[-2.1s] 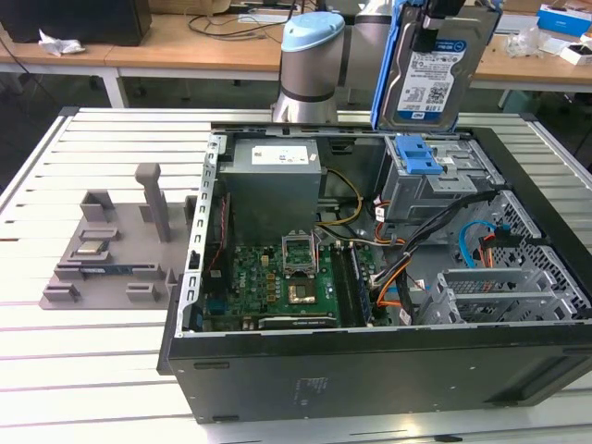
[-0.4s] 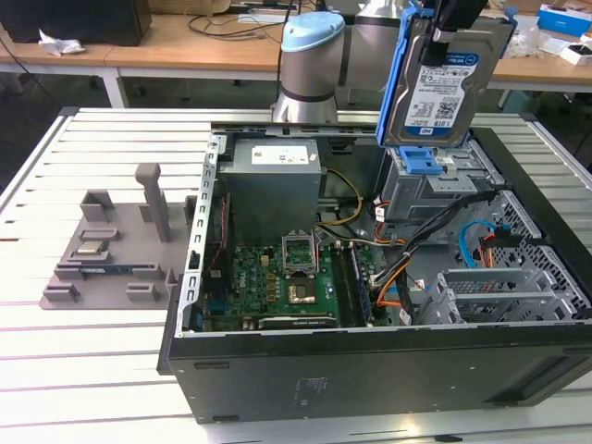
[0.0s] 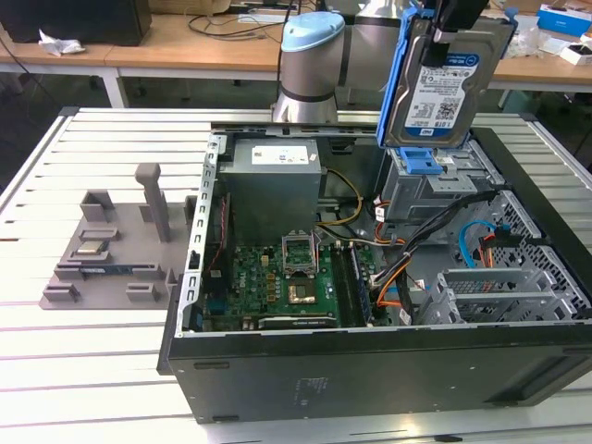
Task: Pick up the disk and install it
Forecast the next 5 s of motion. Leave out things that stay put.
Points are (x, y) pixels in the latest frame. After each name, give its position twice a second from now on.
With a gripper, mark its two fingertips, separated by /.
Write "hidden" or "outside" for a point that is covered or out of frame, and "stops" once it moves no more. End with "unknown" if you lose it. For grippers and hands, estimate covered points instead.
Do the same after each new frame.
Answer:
hard disk in blue caddy: (443, 80) (444, 82) (446, 84) (447, 86) (448, 88) (450, 92) (452, 93) (453, 96) (455, 98) (457, 101) (460, 105)
gripper: (426, 57)/(433, 68) (427, 58)/(434, 69) (428, 60)/(435, 71) (429, 62)/(436, 73) (429, 63)/(437, 74) (431, 66)/(438, 77) (432, 68)/(440, 80) (433, 71)/(441, 82) (435, 73)/(442, 85) (436, 75)/(444, 87) (438, 79)/(447, 92)

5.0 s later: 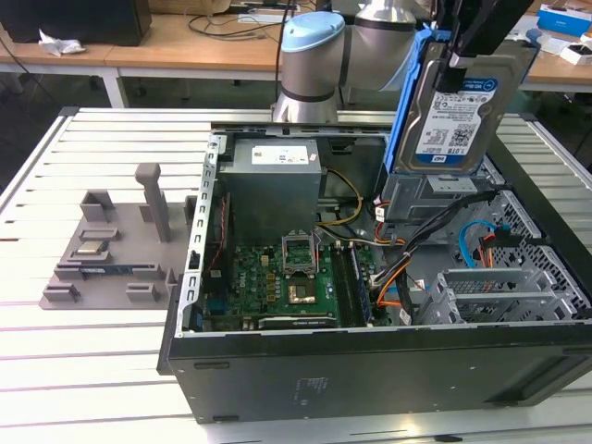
hard disk in blue caddy: (460, 105) (465, 112) (469, 118) (472, 122) (464, 124) (457, 129) (464, 142) (471, 156) (477, 170) (484, 184) (499, 190)
gripper: (438, 79)/(447, 92) (443, 87)/(452, 100) (447, 92)/(456, 106) (449, 96)/(458, 110) (440, 97)/(449, 111) (434, 101)/(442, 115) (435, 110)/(444, 125) (440, 120)/(450, 137) (448, 136)/(459, 154) (458, 153)/(470, 173) (471, 161)/(483, 182)

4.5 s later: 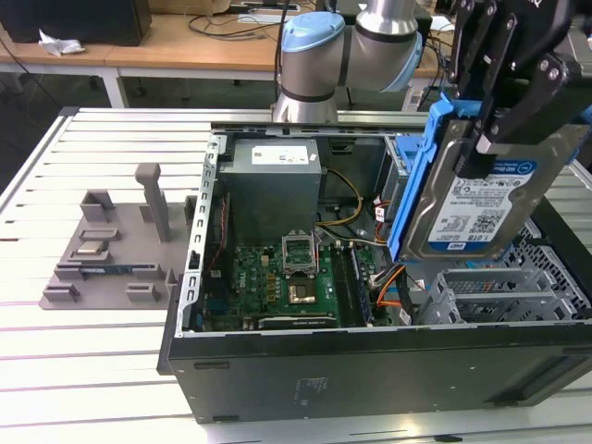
hard disk in blue caddy: (484, 184) (499, 190) (514, 196) (529, 202) (541, 208) (542, 216) (543, 216) (543, 216) (542, 218) (538, 223) (534, 228)
gripper: (458, 153)/(470, 173) (471, 161)/(483, 182) (497, 165)/(511, 186) (515, 172)/(530, 192) (522, 178)/(537, 198) (523, 185)/(537, 205) (524, 185)/(538, 205) (524, 185)/(538, 205) (523, 185)/(538, 205) (519, 188)/(534, 208) (521, 192)/(536, 212)

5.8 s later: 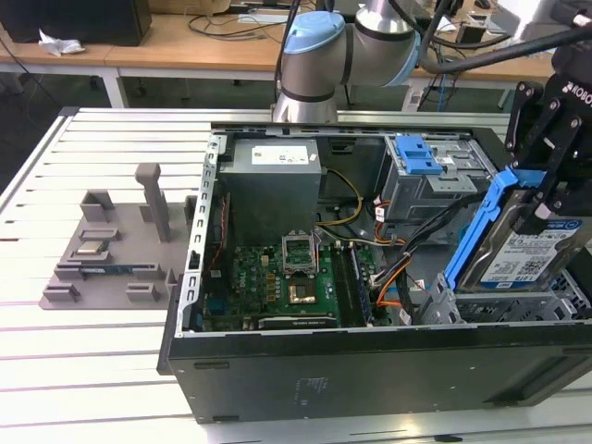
hard disk in blue caddy: (528, 237) (523, 243) (518, 250) (514, 257) (508, 264) (499, 274) (491, 285) (483, 295) (479, 300) stops
gripper: (509, 207)/(522, 227) (503, 217)/(515, 237) (497, 226)/(509, 246) (493, 233)/(504, 252) (492, 233)/(504, 254) (491, 230)/(506, 256) (497, 242)/(498, 244) (498, 243)/(498, 244) (498, 243)/(498, 244) (502, 232)/(503, 232) (516, 222)/(516, 222)

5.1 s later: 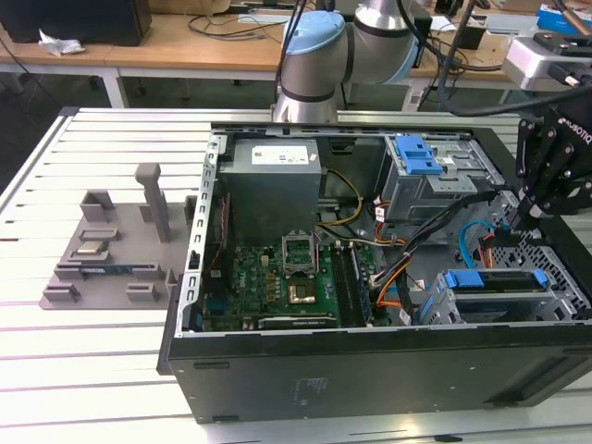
black power connector with orange wires: (503, 241) (503, 241) (503, 241) (503, 241) (503, 241) (503, 241) (503, 241) (502, 242) (501, 243) (507, 255) (514, 270)
gripper: (520, 222)/(520, 223) (520, 227)/(520, 227) (520, 227)/(520, 227) (519, 225)/(522, 230) (515, 222)/(524, 236) (511, 230)/(519, 243) (509, 233)/(518, 246) (511, 236)/(516, 244) (513, 240)/(516, 244) (520, 253)/(523, 257) (521, 260)/(524, 264)

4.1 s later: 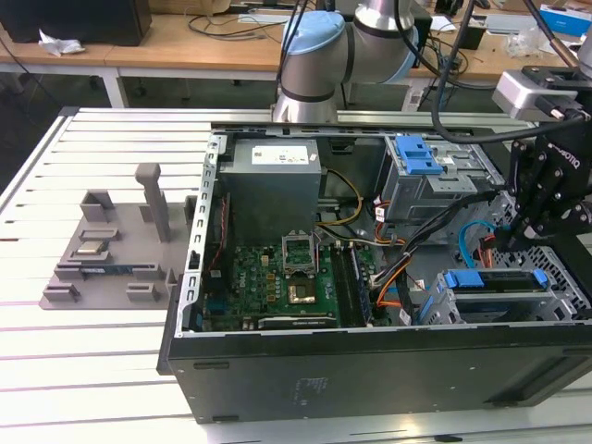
black power connector with orange wires: (500, 243) (508, 258) (514, 270) (514, 272) stops
gripper: (515, 243)/(518, 247) (520, 255)/(523, 260) (521, 260)/(524, 265) (521, 262)/(524, 266) (522, 263)/(525, 268) (521, 266)/(524, 270) (520, 268)/(523, 273) (519, 264)/(525, 274) (528, 250)/(529, 252) (536, 237)/(537, 238) (540, 233)/(540, 233)

